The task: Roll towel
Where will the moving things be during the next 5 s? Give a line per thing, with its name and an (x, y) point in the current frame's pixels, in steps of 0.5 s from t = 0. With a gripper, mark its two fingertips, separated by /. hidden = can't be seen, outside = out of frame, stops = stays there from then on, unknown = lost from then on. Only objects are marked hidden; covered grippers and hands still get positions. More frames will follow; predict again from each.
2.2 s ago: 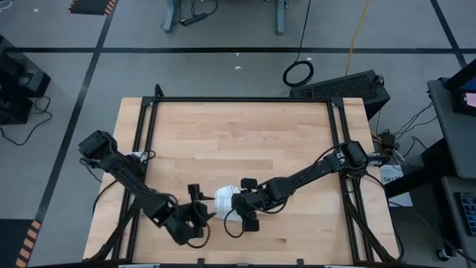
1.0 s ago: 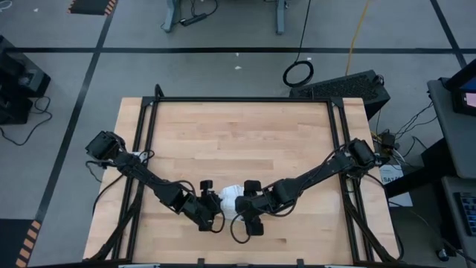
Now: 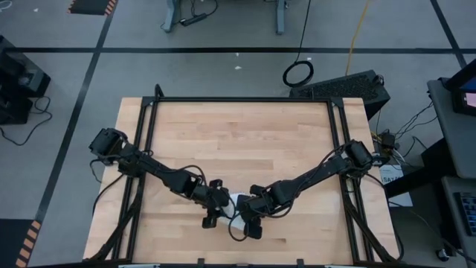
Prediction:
white plaid towel: (237, 211) (237, 211) (237, 211) (237, 211) (236, 212) (233, 215) (234, 216) (234, 217) (231, 220) (229, 222) (227, 224)
robot's left gripper: (226, 206)/(225, 215) (226, 206)/(225, 214) (226, 206)/(225, 214) (227, 206)/(225, 215) (223, 206)/(220, 215) (223, 208)/(220, 217) (224, 207)/(221, 217) (224, 208)/(222, 213) (225, 211)/(224, 214) (215, 213)/(213, 215) (217, 220)/(213, 229)
robot's right gripper: (245, 222)/(247, 215) (248, 226)/(249, 211) (241, 226)/(248, 209) (243, 222)/(248, 211) (240, 224)/(244, 215) (237, 228)/(242, 221) (237, 231)/(242, 223) (240, 231)/(246, 221) (240, 235)/(247, 225) (237, 234)/(239, 231) (235, 236)/(237, 233)

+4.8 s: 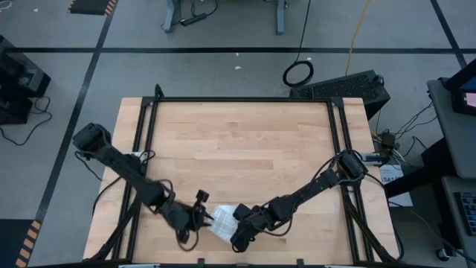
white plaid towel: (227, 223) (227, 224) (226, 225) (226, 226) (228, 227) (231, 226) (233, 226) (234, 226) (232, 226) (233, 226) (236, 226)
robot's left gripper: (214, 219)/(212, 224) (216, 220)/(210, 234) (215, 223)/(209, 238) (220, 217)/(214, 233) (221, 219)/(215, 233) (224, 217)/(218, 231) (225, 218)/(219, 232) (225, 218)/(219, 232) (223, 221)/(215, 235) (230, 220)/(228, 224) (230, 222)/(229, 224)
robot's right gripper: (236, 236)/(238, 233) (234, 236)/(237, 233) (235, 235)/(236, 232) (236, 237)/(238, 234) (239, 237)/(244, 230) (243, 234)/(248, 223) (231, 229)/(234, 221) (229, 222)/(230, 222) (231, 222)/(231, 222) stops

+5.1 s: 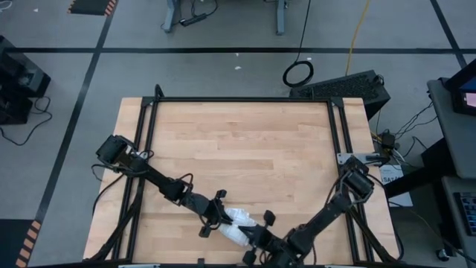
robot's left gripper: (230, 221)/(229, 223) (231, 220)/(230, 221) (228, 220)/(227, 223) (232, 216)/(228, 225) (231, 218)/(228, 227) (230, 218)/(227, 226) (224, 209)/(220, 218) (214, 183)/(211, 193) (209, 183)/(209, 183) (207, 176)/(207, 176) (204, 173)/(204, 174)
robot's right gripper: (237, 226)/(237, 226) (245, 221)/(245, 221) (244, 221)/(244, 221) (244, 221)/(244, 221) (244, 221)/(244, 221) (244, 220)/(244, 220) (252, 211)/(252, 211) (278, 187)/(278, 187) (287, 193)/(287, 193) (278, 188)/(278, 188) (279, 178)/(279, 178)

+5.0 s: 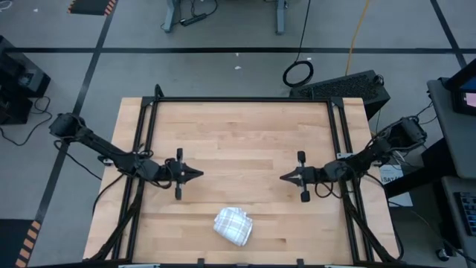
robot's left gripper: (204, 174)/(204, 174) (197, 170)/(197, 170) (192, 168)/(192, 169) (188, 166)/(188, 166) (185, 162)/(185, 163) (183, 157)/(183, 158) (183, 156)/(183, 157) (184, 159)/(184, 159) stops
robot's right gripper: (279, 178)/(279, 178) (279, 176)/(279, 176) (278, 168)/(278, 168) (282, 165)/(282, 165) (289, 163)/(289, 163) (296, 161)/(296, 161) stops

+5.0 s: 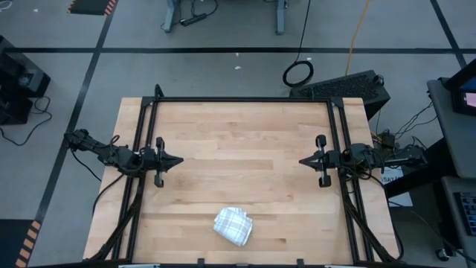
robot's left gripper: (184, 160)/(184, 161) (185, 157)/(185, 157) (186, 151)/(186, 151) stops

